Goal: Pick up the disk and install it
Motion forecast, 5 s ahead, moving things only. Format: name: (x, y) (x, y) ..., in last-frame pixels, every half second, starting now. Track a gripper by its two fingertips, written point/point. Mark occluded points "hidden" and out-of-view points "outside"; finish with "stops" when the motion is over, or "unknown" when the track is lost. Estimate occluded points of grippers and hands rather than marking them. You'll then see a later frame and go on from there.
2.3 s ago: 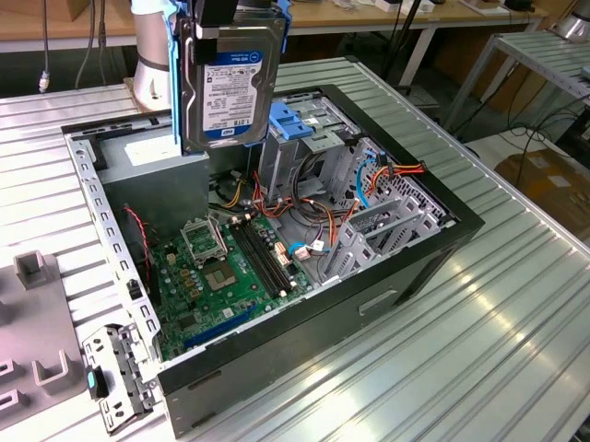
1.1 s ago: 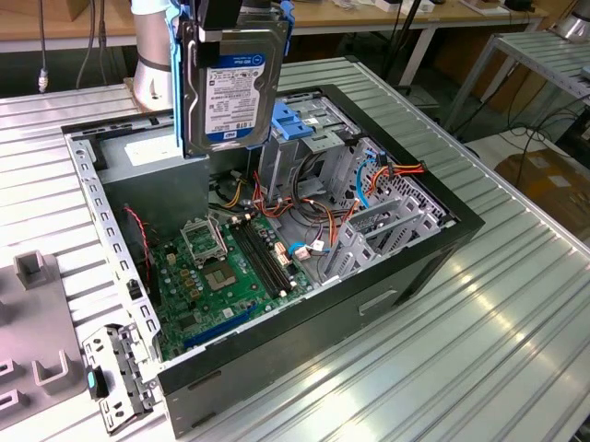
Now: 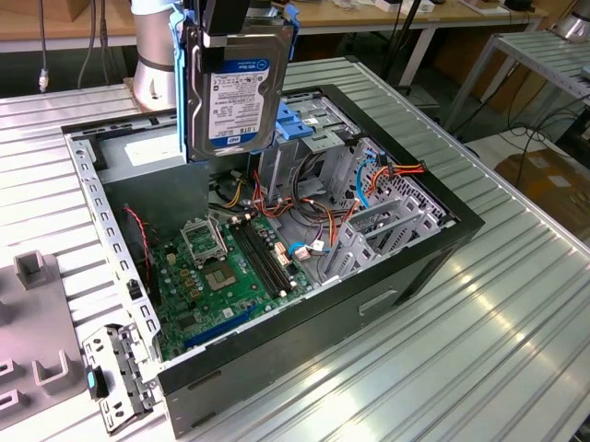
hard disk in blue caddy: (235, 90) (236, 91) (236, 91) (236, 91) (238, 93) (245, 103) (254, 114) (263, 122) (274, 124) (284, 127) (295, 129)
gripper: (201, 55)/(211, 70) (201, 56)/(211, 71) (201, 56)/(212, 71) (202, 56)/(212, 72) (203, 58)/(213, 73) (210, 66)/(220, 82) (218, 78)/(230, 94) (229, 90)/(241, 108) (241, 96)/(254, 113) (253, 96)/(266, 113) (264, 96)/(277, 112)

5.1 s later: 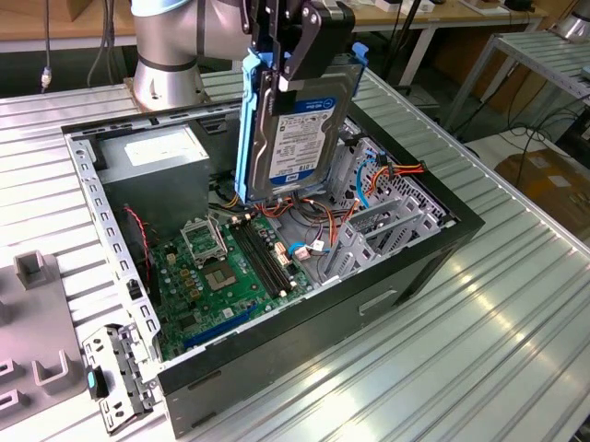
hard disk in blue caddy: (297, 130) (303, 129) (305, 129) (305, 129) (307, 130) (311, 133) (315, 136) (321, 137) (326, 138) (331, 139) (336, 140)
gripper: (266, 96)/(279, 112) (277, 95)/(290, 111) (277, 95)/(291, 111) (277, 95)/(291, 111) (278, 96)/(292, 112) (281, 99)/(295, 115) (286, 104)/(300, 121) (288, 105)/(303, 122) (296, 103)/(311, 120) (303, 102)/(318, 119) (311, 108)/(326, 125)

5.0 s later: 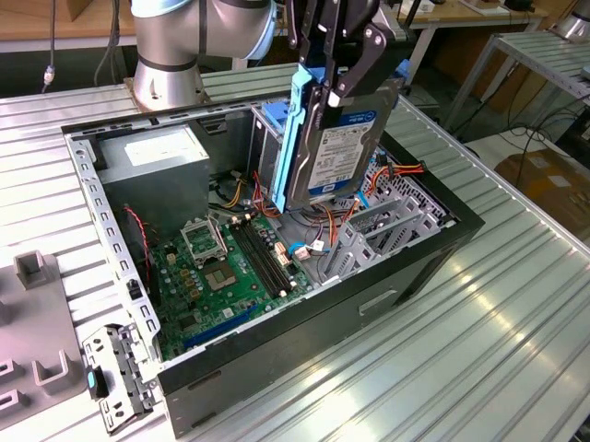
hard disk in blue caddy: (336, 140) (350, 141) (361, 142) (369, 142) (375, 145) (381, 146) (384, 146) stops
gripper: (311, 108)/(326, 125) (324, 112)/(340, 129) (339, 112)/(355, 128) (348, 112)/(364, 128) (356, 115)/(372, 131) (362, 117)/(378, 133) (367, 117)/(383, 132) stops

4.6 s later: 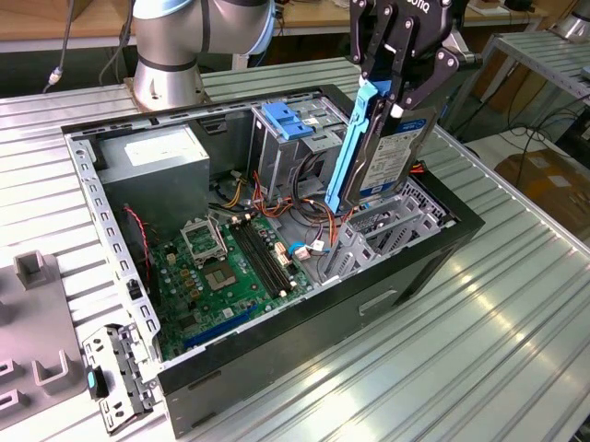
hard disk in blue caddy: (385, 146) (387, 147) (392, 149) (397, 152) (404, 156) (407, 160) (407, 163) (406, 164) (405, 167) stops
gripper: (368, 116)/(385, 132) (369, 117)/(385, 132) (374, 120)/(390, 135) (383, 124)/(399, 139) (390, 127)/(406, 143) (393, 131)/(409, 146) (392, 134)/(409, 149) (392, 136)/(409, 151) (390, 139)/(407, 154) (390, 142)/(407, 157) (389, 144)/(406, 159)

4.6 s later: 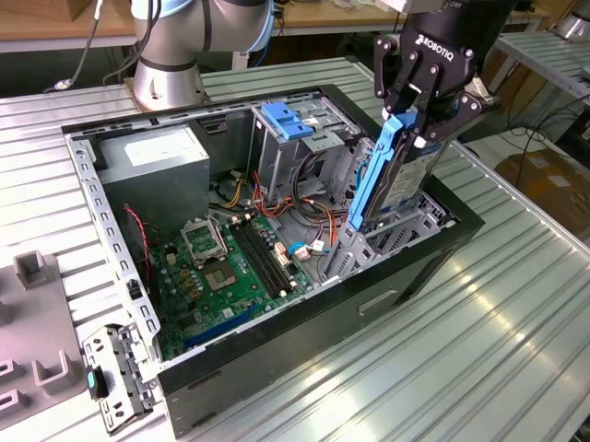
hard disk in blue caddy: (405, 169) (405, 170) (405, 170) (405, 170) (405, 168) (405, 168) (405, 168) (404, 171) (404, 173) (402, 176) (399, 180)
gripper: (390, 143)/(407, 158) (389, 144)/(406, 159) (389, 144)/(406, 159) (389, 144)/(406, 159) (390, 142)/(407, 157) (390, 141)/(407, 156) (390, 142)/(407, 157) (390, 143)/(407, 158) (389, 146)/(405, 161) (388, 148)/(404, 163) (385, 154)/(401, 169)

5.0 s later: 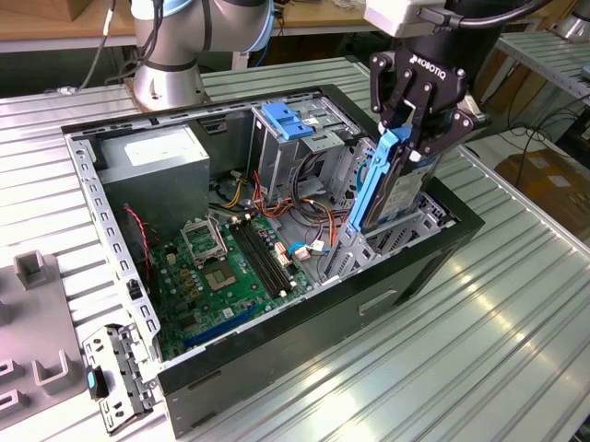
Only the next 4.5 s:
hard disk in blue caddy: (399, 180) (395, 187) (390, 194) (387, 200) (384, 207) (381, 213) (371, 231) (367, 239) stops
gripper: (385, 154)/(401, 169) (380, 163)/(396, 178) (378, 169)/(393, 184) (375, 176)/(390, 190) (373, 182)/(387, 197) (369, 192)/(383, 207) (369, 192)/(383, 207) (366, 189)/(387, 210) (372, 197)/(380, 204) (376, 200)/(376, 200)

